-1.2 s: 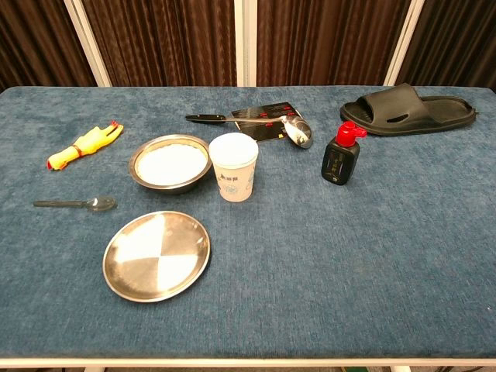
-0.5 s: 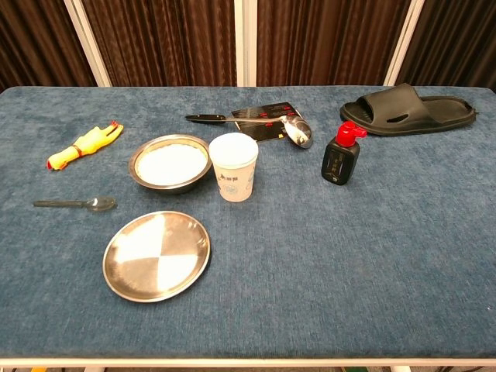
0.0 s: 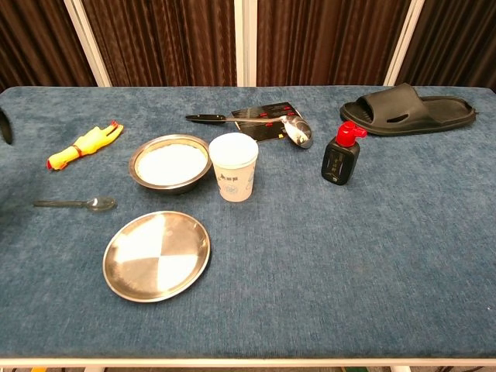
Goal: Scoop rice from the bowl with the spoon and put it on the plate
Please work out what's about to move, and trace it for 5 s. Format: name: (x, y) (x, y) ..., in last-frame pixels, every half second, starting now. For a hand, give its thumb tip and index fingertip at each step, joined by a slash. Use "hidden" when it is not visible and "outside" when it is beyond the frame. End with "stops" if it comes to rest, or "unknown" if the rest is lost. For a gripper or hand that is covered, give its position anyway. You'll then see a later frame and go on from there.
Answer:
clear plastic spoon: (77, 204) (77, 204) (77, 204) (77, 201) (81, 187) (103, 139) (137, 139) (144, 152) (153, 151) (155, 138) (162, 122)
left robot hand: (0, 177)/(10, 143) (46, 201)/(53, 183) (54, 209)/(60, 198) (54, 205)/(60, 196) (57, 189)/(62, 180) (77, 135)/(82, 127) (113, 130)/(117, 124) (121, 139)/(126, 134) (128, 144)/(132, 139) (129, 137)/(132, 130) (135, 122)/(139, 115)

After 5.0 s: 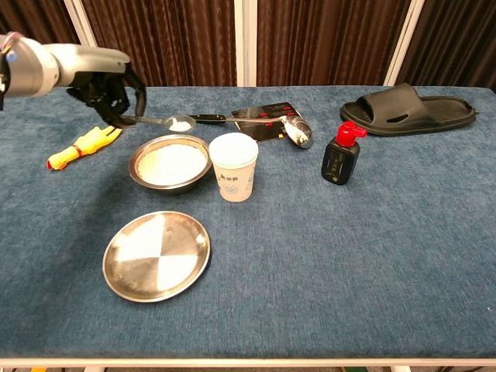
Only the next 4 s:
clear plastic spoon: (162, 122) (204, 119) (213, 126) (213, 123) (209, 117) (204, 117) (169, 173) (148, 232) (150, 270)
left robot hand: (135, 122)/(139, 115) (176, 115)/(180, 108) (187, 114)/(191, 108) (187, 104)/(192, 98) (182, 94)/(189, 88) (176, 102)/(181, 95) (146, 164)/(152, 156) (123, 200)/(142, 181) (115, 202)/(154, 161)

